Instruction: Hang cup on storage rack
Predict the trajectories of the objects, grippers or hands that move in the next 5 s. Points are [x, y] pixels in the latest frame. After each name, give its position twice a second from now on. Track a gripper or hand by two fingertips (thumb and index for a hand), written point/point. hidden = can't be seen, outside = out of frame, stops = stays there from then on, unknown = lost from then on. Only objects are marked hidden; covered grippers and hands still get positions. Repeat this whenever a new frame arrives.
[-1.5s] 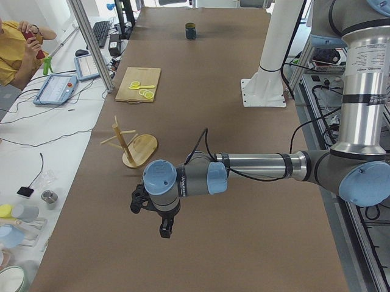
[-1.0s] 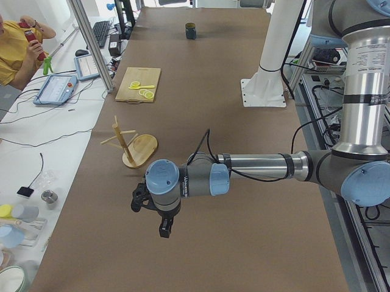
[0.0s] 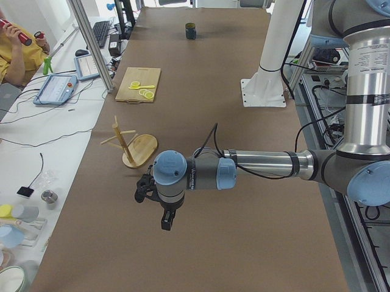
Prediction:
dark teal cup: [191, 31] [191, 31] [191, 31] [191, 31] [191, 31] [191, 31] [188, 32] [185, 33] [185, 49] [185, 66] [192, 76]
red bottle: [15, 32] [12, 30] [10, 27] [15, 30] [26, 39] [36, 47] [30, 47] [25, 47] hidden hidden hidden
hand on the left: [5, 29]/[10, 24] [4, 27]/[8, 21] [2, 24]/[6, 19] [8, 28]/[13, 23] [20, 37]/[27, 33] [30, 44]/[39, 42] [24, 44]/[34, 41] [18, 44]/[29, 40] outside outside outside
hand on the right: [37, 40]/[40, 35] [37, 40]/[40, 35] [37, 40]/[41, 35] [36, 38]/[38, 34] [34, 35]/[33, 32] [31, 32]/[28, 30] [25, 33]/[20, 30] [18, 33]/[13, 31] [22, 40]/[17, 41] [27, 48]/[23, 53] [31, 51]/[28, 56]
robot's left gripper: [169, 224]/[176, 201] [169, 224]/[177, 201] [167, 222]/[175, 199] [170, 220]/[178, 198] [172, 220]/[181, 197] [172, 220]/[181, 197] [172, 219]/[181, 197] [173, 217]/[181, 195] [170, 210]/[179, 188] [164, 199]/[174, 178] [157, 186]/[168, 168]
robot's right gripper: [191, 2]/outside [191, 3]/outside [191, 2]/outside [191, 5]/outside [186, 17]/[185, 12] [186, 24]/[185, 19] [187, 25]/[186, 23] [184, 25]/[184, 25] [180, 42]/[180, 42] [180, 61]/[180, 60] [187, 74]/[187, 74]

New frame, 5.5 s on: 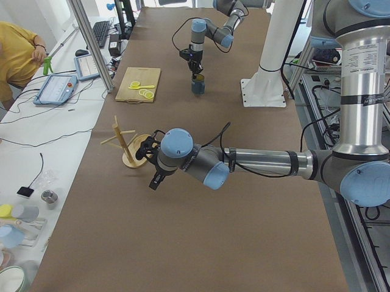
hand on the left: outside outside [3, 61]/[1, 66] [4, 63]/[2, 68] [4, 65]/[2, 71] [3, 55]/[1, 60] outside [32, 43]/[37, 44] stops
robot's left gripper: [155, 184]/[167, 166] [156, 183]/[168, 165] [157, 172]/[169, 156] [160, 134]/[171, 121] [172, 107]/[182, 96] [191, 97]/[201, 88] [203, 94]/[213, 86] [208, 93]/[218, 86] [203, 92]/[212, 86] [201, 96]/[210, 90] [201, 97]/[209, 90]
robot's right gripper: [192, 79]/[191, 79] [194, 82]/[194, 81] [194, 79]/[187, 74] [184, 58]/[178, 52] [179, 33]/[176, 28] [179, 27]/[177, 21] stops

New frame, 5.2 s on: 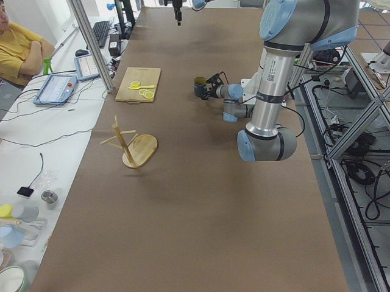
dark teal cup: [200, 87] [200, 87] [199, 86] [185, 82] [164, 78] [143, 75] [130, 87] [119, 98] [118, 103] [118, 108] [120, 112]
robot's left gripper: [201, 95]/[209, 89] [201, 95]/[207, 91] [202, 93]/[205, 91] [194, 89]/[196, 87] [177, 81]/[178, 78] [154, 77]/[154, 73] [137, 92]/[135, 88] [129, 98]/[127, 95] [127, 99]/[124, 96] [128, 103]/[125, 101] [131, 109]/[127, 107]

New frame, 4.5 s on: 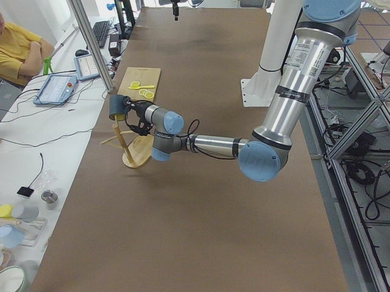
dark teal cup: [118, 108] [120, 112] [121, 116] [123, 120] [118, 123] stops
robot's left gripper: [128, 103]/[125, 101] [131, 109]/[127, 107] [133, 114]/[129, 112] [133, 115]/[129, 113] [141, 119]/[127, 112] [143, 131]/[132, 120] [141, 144]/[133, 127] [134, 157]/[133, 136] [119, 175]/[125, 153] [114, 194]/[124, 174] [122, 195]/[131, 175]
robot's right gripper: [175, 19]/[174, 13] [175, 19]/[174, 13] [175, 19]/[173, 13] [175, 19]/[173, 13] [175, 19]/[174, 13] [175, 17]/[173, 11] [175, 17]/[173, 11] [174, 13]/[173, 8] stops

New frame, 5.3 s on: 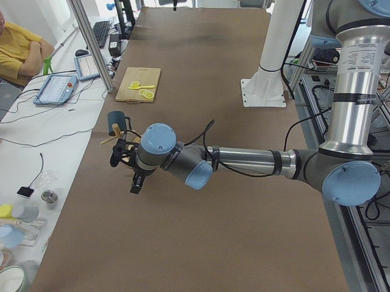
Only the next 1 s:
robot's left gripper: [137, 186]/[144, 164] [158, 192]/[164, 171] [169, 210]/[176, 189]
robot's right gripper: [174, 8]/[174, 3] [179, 4]/outside [181, 1]/outside

